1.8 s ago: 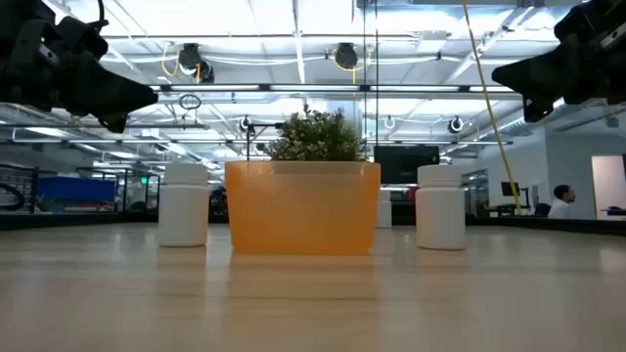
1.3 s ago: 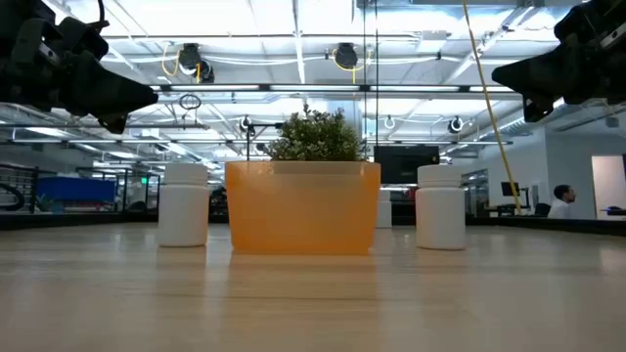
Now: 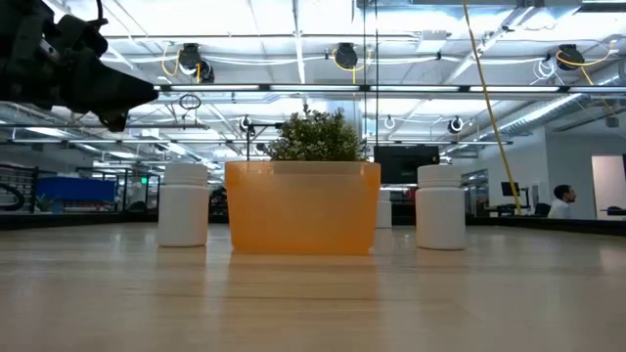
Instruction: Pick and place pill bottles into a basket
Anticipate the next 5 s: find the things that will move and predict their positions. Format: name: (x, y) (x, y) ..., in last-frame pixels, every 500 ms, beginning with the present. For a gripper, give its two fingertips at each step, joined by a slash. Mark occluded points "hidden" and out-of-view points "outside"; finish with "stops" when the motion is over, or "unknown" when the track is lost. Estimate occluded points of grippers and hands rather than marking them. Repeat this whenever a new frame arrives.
white pill bottle: (381, 209) (381, 209) (381, 209) (381, 209) (381, 209) (381, 209) (381, 209) (381, 209) (381, 209) (385, 206) (390, 134)
robot's right gripper: outside (426, 37)/(428, 42) (396, 94)/(401, 98) (375, 136)/(380, 141) (371, 163)/(377, 168) (374, 167)/(379, 171) (381, 181)/(386, 185) (380, 199)/(384, 201) (376, 198)/(381, 200) (377, 198)/(381, 199) (391, 128)/(394, 133)

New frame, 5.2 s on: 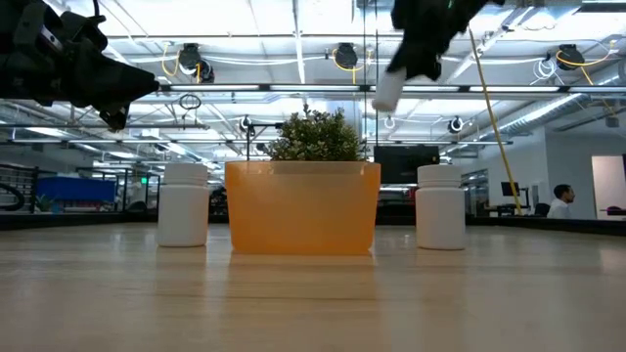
white pill bottle: (391, 87) (348, 70) (329, 122) (325, 170) hidden hidden hidden hidden hidden hidden hidden
robot's right gripper: (387, 70)/(388, 79) (336, 45)/(337, 59) (325, 115)/(325, 123) (318, 155)/(319, 161) (329, 179)/(329, 183) (325, 179)/(326, 185) (337, 117)/(339, 127) (370, 176)/(374, 179) (362, 182)/(360, 183) (361, 196)/(353, 193) (344, 203)/(339, 200)

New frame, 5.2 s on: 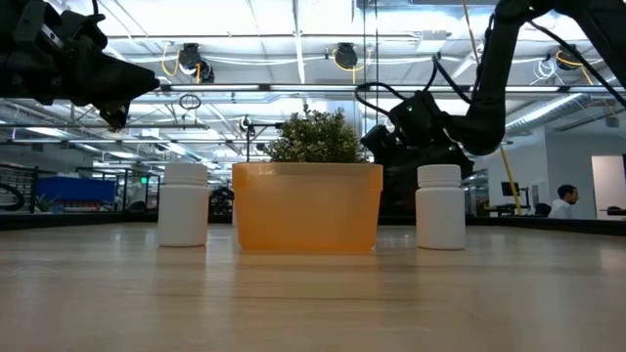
white pill bottle: hidden hidden hidden hidden hidden hidden hidden hidden hidden (374, 140) (390, 87)
robot's left gripper: (159, 83)/(154, 76) (159, 81)/(154, 74) (159, 81)/(154, 74) (159, 81)/(154, 75) (159, 81)/(154, 74) (159, 81)/(154, 74) (159, 81)/(154, 75) (159, 80)/(154, 74) (159, 82)/(154, 75) (159, 78)/(154, 70) (163, 73)/(160, 64)
robot's right gripper: (336, 206)/(332, 202) (338, 217)/(333, 212) (329, 205)/(325, 200) (328, 213)/(325, 207) (315, 208)/(313, 202) (315, 208)/(312, 203) (313, 206)/(312, 203) (314, 201)/(313, 199) (339, 183)/(339, 182) (379, 135)/(378, 137) (393, 73)/(392, 79)

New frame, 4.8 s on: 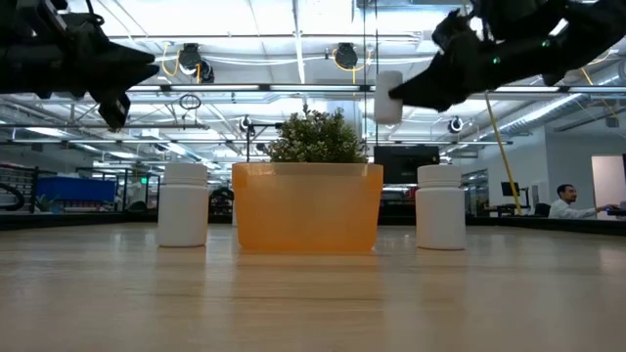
white pill bottle: (388, 98) (392, 71) (389, 48) hidden hidden hidden hidden hidden hidden hidden hidden
robot's left gripper: (159, 68)/(154, 59) (163, 65)/(160, 55) (159, 31)/(155, 20) outside outside outside outside outside outside outside outside
robot's right gripper: (390, 93)/(390, 97) (395, 62)/(393, 69) (394, 49)/(392, 58) outside outside outside outside outside outside stops

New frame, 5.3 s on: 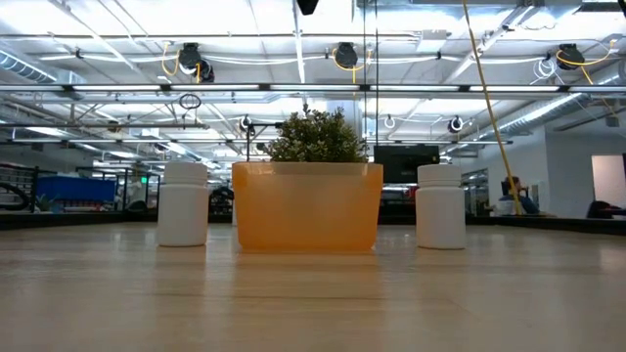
white pill bottle: hidden hidden hidden (269, 9) (277, 46) (290, 107) (291, 158) (282, 179) hidden hidden hidden
robot's left gripper: outside outside outside outside (298, 57)/(295, 44) (314, 99)/(313, 90) (304, 133)/(304, 125) (291, 159)/(291, 154) (296, 183)/(296, 179) (292, 157)/(298, 140) (224, 128)/(232, 125)
robot's right gripper: outside outside outside outside/(328, 14) outside/(353, 4) outside/(359, 5) stops

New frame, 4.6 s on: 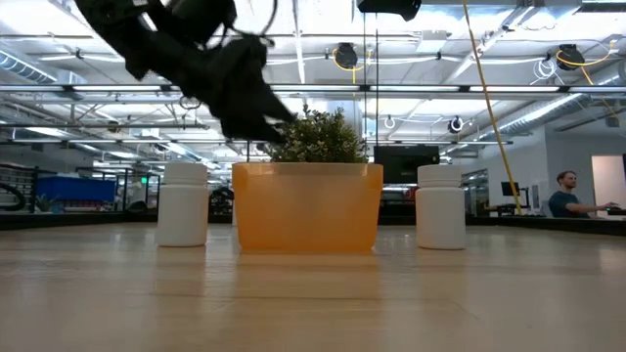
white pill bottle: (243, 208) (243, 208) (243, 208) (243, 208) (243, 208) (243, 208) (243, 208) (242, 208) (241, 208) (239, 207) (235, 157)
robot's left gripper: (288, 140)/(293, 118) (216, 144)/(224, 142) (190, 197)/(207, 194) (197, 198)/(215, 200) (207, 214)/(225, 215) (220, 220)/(237, 220) (231, 209)/(252, 209) (231, 209)/(254, 210) (240, 206)/(263, 206) (240, 210)/(255, 212) (250, 195)/(259, 196)

